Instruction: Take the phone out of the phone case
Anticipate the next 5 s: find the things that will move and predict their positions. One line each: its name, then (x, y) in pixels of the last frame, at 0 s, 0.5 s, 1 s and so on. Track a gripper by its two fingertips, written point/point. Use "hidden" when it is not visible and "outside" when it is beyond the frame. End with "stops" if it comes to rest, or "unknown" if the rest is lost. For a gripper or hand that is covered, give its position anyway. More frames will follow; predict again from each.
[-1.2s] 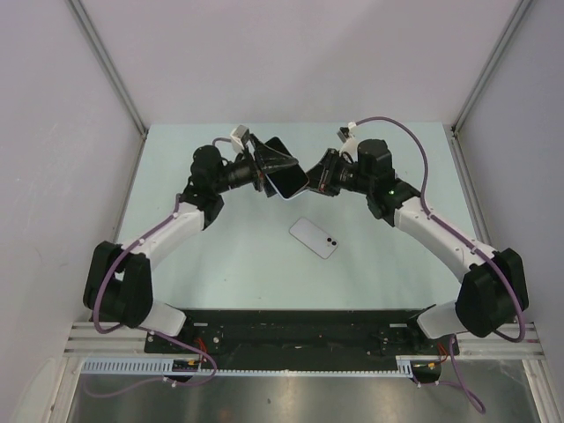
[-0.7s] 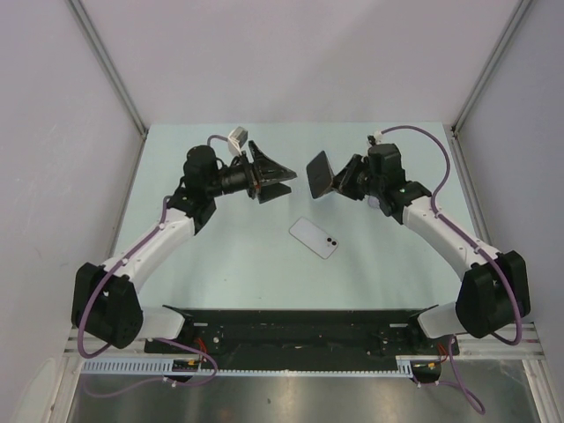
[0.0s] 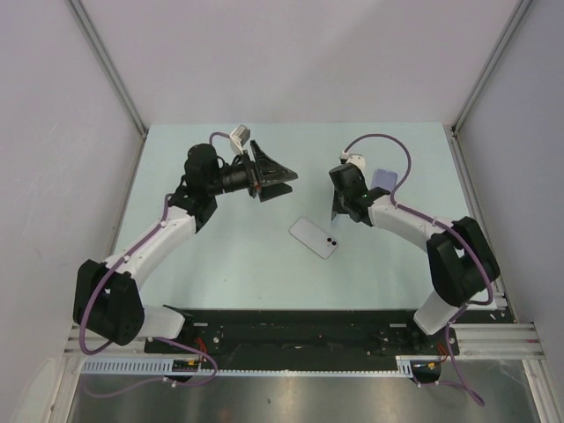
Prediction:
gold phone: (336, 204) (336, 195) (332, 191) (322, 187) (312, 184) stops
light blue phone case: (337, 204) (337, 196) (335, 192) (333, 190) (339, 192) (351, 203) (380, 220) (429, 214) (431, 219) stops
robot's left gripper: (292, 188)/(297, 175) (293, 190)/(298, 178) (293, 190)/(298, 178) (293, 190)/(298, 178) (293, 191)/(299, 178) (286, 195)/(292, 182) (285, 198)/(290, 186) (284, 199)/(289, 186) (282, 202)/(287, 190) (281, 197)/(286, 185) (261, 198)/(271, 188)
robot's right gripper: (341, 203)/(344, 203) (342, 201)/(348, 202) (337, 198)/(342, 199) (336, 199)/(340, 199) (332, 198)/(334, 198) (348, 218)/(350, 219) (359, 243)/(360, 243) (419, 225)/(420, 226) (429, 206)/(438, 226) (442, 212)/(457, 235) (384, 228)/(407, 243)

